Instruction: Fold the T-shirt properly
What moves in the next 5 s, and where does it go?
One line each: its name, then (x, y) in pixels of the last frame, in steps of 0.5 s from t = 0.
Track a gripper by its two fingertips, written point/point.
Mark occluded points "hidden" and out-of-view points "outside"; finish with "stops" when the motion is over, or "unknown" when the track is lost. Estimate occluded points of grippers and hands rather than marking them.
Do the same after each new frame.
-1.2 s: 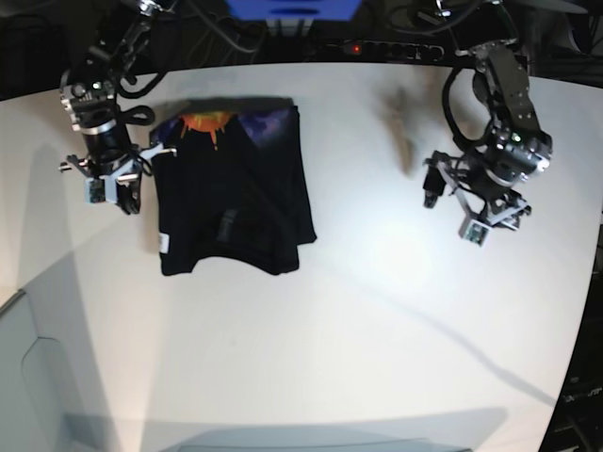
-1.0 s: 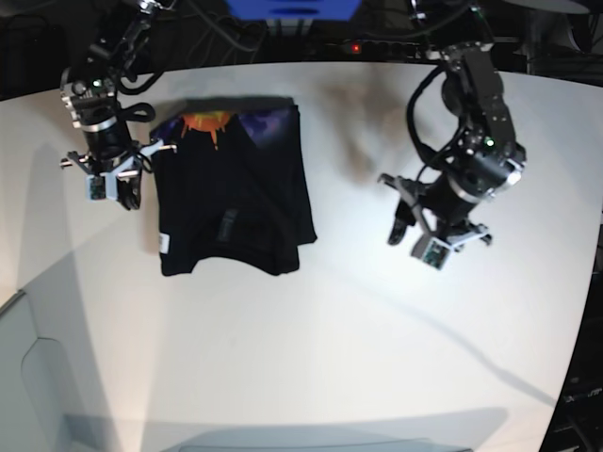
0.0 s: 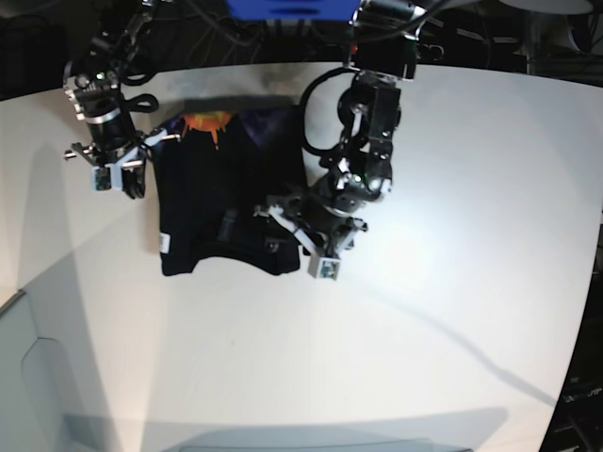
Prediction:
black printed T-shirt: (233, 188) (234, 187) (237, 186) (249, 188) (261, 191) (272, 193) (281, 192) (277, 191) (273, 190) (276, 189) (280, 189)
robot's left gripper: (305, 251)/(271, 246) (277, 248)/(275, 248) (303, 227)/(302, 227) (325, 226)/(323, 226) (338, 219)/(336, 219) (349, 218)/(347, 219) (369, 218)/(368, 219) (382, 214)/(362, 226) (456, 160)/(436, 172) (474, 115)/(455, 128) (466, 74)/(457, 80)
robot's right gripper: (142, 194)/(137, 195) (142, 189)/(137, 190) (142, 190)/(137, 191) (149, 192)/(144, 192) (210, 192)/(205, 193) (225, 183)/(220, 184) (227, 184)/(223, 185) (223, 186)/(218, 187) (177, 207)/(173, 208) (195, 166)/(191, 167) (136, 162)/(132, 162)

